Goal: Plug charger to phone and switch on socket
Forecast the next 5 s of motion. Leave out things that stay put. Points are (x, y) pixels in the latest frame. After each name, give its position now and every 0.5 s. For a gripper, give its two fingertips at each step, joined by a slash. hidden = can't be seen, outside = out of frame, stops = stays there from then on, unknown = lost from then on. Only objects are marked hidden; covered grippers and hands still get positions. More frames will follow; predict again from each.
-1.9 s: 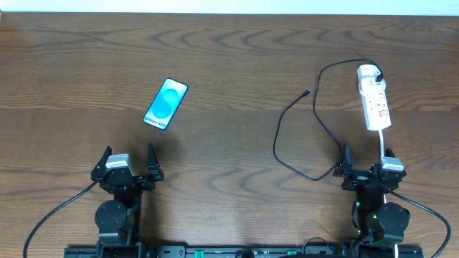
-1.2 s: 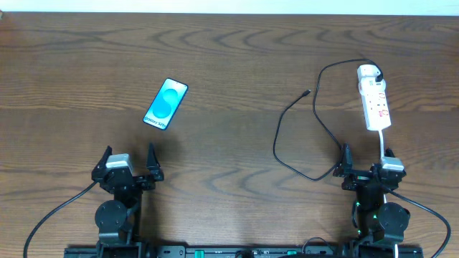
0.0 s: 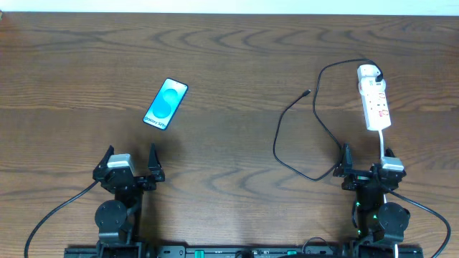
robot's left gripper: (112, 148)/(152, 146) (113, 150)/(153, 147) (114, 151)/(152, 147) (111, 148)/(150, 144) (109, 144)/(149, 140) (109, 142)/(149, 138) stops

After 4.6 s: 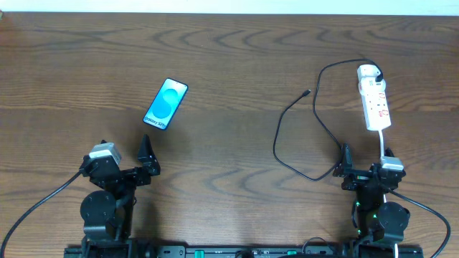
robot's left gripper: (107, 140)/(148, 135) (108, 140)/(148, 135) (106, 135)/(147, 130) (114, 127)/(154, 123) (116, 119)/(156, 114) (115, 98)/(155, 93) (112, 67)/(154, 66) (127, 52)/(167, 62) (134, 56)/(171, 67) (143, 72)/(173, 87) (143, 86)/(171, 100)

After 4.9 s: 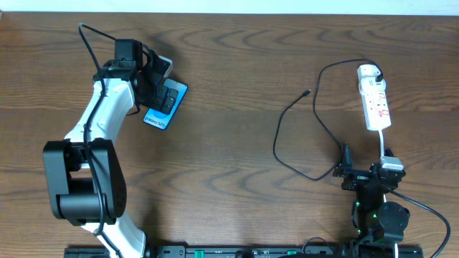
smartphone with blue screen: (166, 104) (166, 104) (166, 104) (166, 104) (166, 104) (166, 104) (168, 103) (187, 112) (199, 119) stops
robot's left gripper: (143, 86)/(171, 99) (145, 86)/(171, 103) (149, 94)/(174, 110) (151, 91)/(176, 107) (152, 94)/(176, 109) (155, 95)/(174, 105) (156, 99)/(177, 100) (175, 110)/(198, 108) (188, 118)/(211, 112) (185, 120)/(214, 112) (187, 122)/(211, 115)

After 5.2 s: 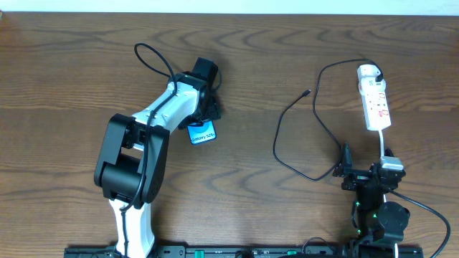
smartphone with blue screen: (198, 120) (211, 122) (224, 124) (232, 126) (240, 121) (252, 116) (260, 116) (262, 116) stops
robot's left gripper: (188, 121)/(210, 116) (190, 126)/(211, 121) (219, 127)/(239, 119) (225, 130)/(245, 120) (234, 126)/(251, 111) (249, 122)/(263, 103) (255, 123)/(268, 104) (258, 124)/(270, 105) stops

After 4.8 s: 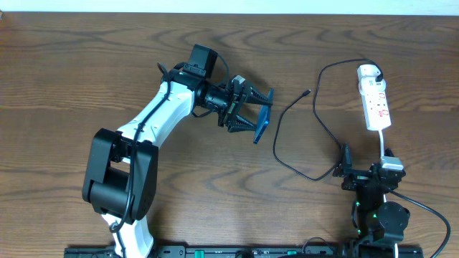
smartphone with blue screen: (264, 116) (264, 116) (263, 116) (262, 113) (260, 109) (258, 105) (253, 102) (250, 100) stops
robot's left gripper: (260, 124)/(271, 105) (260, 124)/(271, 105) (259, 124)/(271, 105) (256, 123)/(268, 103) (255, 116)/(267, 95) (253, 113)/(265, 93) (245, 107)/(256, 87) stops
robot's right gripper: (347, 146)/(387, 151) (347, 146)/(387, 151) (347, 146)/(387, 151) (347, 146)/(387, 151) (341, 146)/(378, 148) (325, 151)/(353, 146) (327, 145)/(351, 142) (314, 125)/(327, 111) (274, 111)/(295, 112) (247, 105)/(275, 111) (240, 102)/(261, 109)

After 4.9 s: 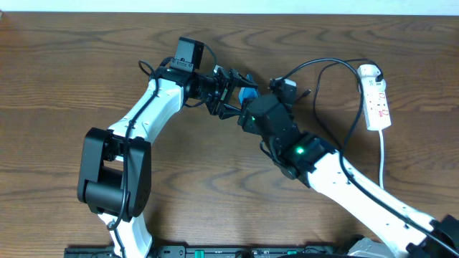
smartphone with blue screen: (250, 100) (250, 100) (250, 100) (249, 102) (260, 93) (266, 84) (256, 91) (242, 105) (229, 117) (223, 118) (221, 117)
robot's left gripper: (245, 108)/(256, 87) (245, 108)/(256, 87) (245, 108)/(256, 87) (236, 100)/(248, 72) (201, 70)/(213, 47) (166, 141)/(195, 130) (174, 143)/(188, 130) (205, 130)/(209, 108) (217, 122)/(216, 101) (218, 116)/(217, 106) (220, 114)/(220, 110)
robot's right gripper: (241, 101)/(264, 108) (242, 100)/(253, 105) (247, 103)/(248, 104) (246, 103)/(246, 103) (269, 89)/(269, 89) (274, 89)/(274, 89) (271, 106)/(271, 106) (252, 115)/(252, 115) (236, 125)/(236, 125) (232, 126)/(232, 126) (231, 126)/(231, 126)

